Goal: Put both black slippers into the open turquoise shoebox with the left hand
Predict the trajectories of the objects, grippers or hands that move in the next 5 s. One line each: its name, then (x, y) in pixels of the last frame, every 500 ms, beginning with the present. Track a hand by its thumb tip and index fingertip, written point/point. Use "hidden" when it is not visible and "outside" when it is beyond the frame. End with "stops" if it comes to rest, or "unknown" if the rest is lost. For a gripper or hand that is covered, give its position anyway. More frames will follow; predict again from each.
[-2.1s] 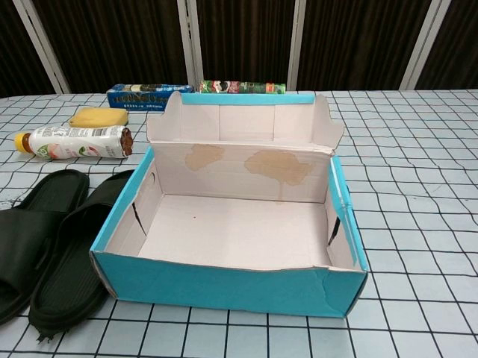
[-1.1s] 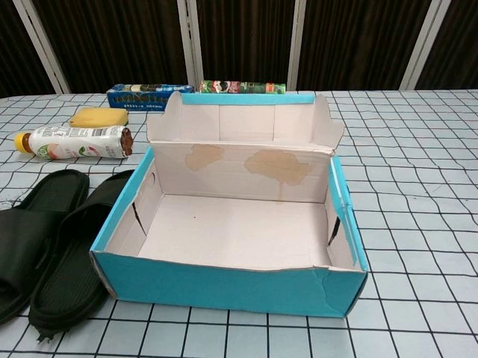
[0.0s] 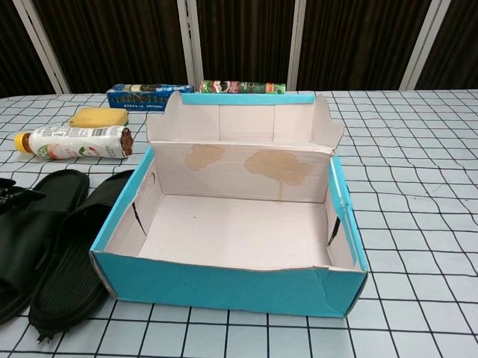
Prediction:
black slipper: (30, 243) (21, 242) (7, 158) (73, 44) (187, 90) (222, 137) (234, 163) (229, 184) (218, 195) (215, 194) (213, 191)
black slipper with frayed heel: (84, 252) (84, 252) (84, 252) (84, 252) (84, 252) (84, 252) (84, 252) (84, 252) (72, 254) (68, 255) (68, 256)
open turquoise shoebox: (234, 210) (234, 210) (234, 210) (234, 210) (234, 210) (234, 210) (235, 210) (234, 211) (225, 209) (221, 207) (223, 204)
five-fingered robot hand: (0, 276)/(46, 195) (0, 271)/(39, 203) (0, 257)/(20, 203) (66, 61)/(170, 28) (114, 105)/(206, 99) (153, 153)/(236, 167) (166, 184)/(248, 202) (162, 208)/(240, 227) (157, 219)/(234, 237) (160, 221)/(237, 235) (167, 223)/(242, 231)

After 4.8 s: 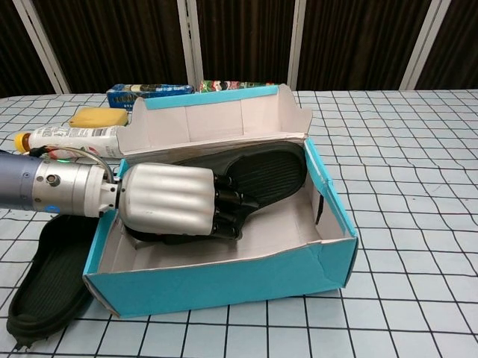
black slipper: (214, 194) (212, 188) (216, 182) (219, 185) (220, 192) stops
open turquoise shoebox: (221, 205) (225, 203) (229, 200) stops
five-fingered robot hand: (164, 223)/(240, 235) (172, 224)/(244, 224) (174, 207)/(260, 209) (171, 193)/(263, 196) (121, 141)/(223, 116) (65, 176)/(152, 111) (45, 235)/(100, 150) (69, 222)/(101, 163) (87, 227)/(114, 175) (97, 229)/(119, 179) (96, 233)/(119, 183)

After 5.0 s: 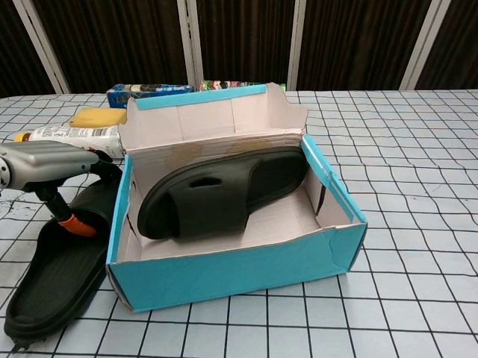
black slipper: (220, 195) (220, 195) (220, 195) (220, 195) (219, 195) (219, 197) (215, 196) (210, 194) (207, 191) stops
black slipper with frayed heel: (68, 257) (44, 233) (16, 141) (92, 78) (227, 147) (228, 193) (219, 224) (205, 229) (203, 223) (204, 220) (205, 220)
open turquoise shoebox: (229, 200) (229, 200) (229, 200) (229, 200) (229, 200) (228, 203) (220, 203) (209, 202) (206, 200) stops
five-fingered robot hand: (96, 233)/(119, 183) (65, 204)/(99, 166) (21, 93)/(69, 75) (81, 45)/(158, 18) (233, 134)/(313, 103) (239, 188)/(316, 161) (238, 232)/(309, 205) (226, 252)/(296, 223) (216, 249)/(303, 217) (196, 230)/(300, 198) (130, 180)/(240, 124)

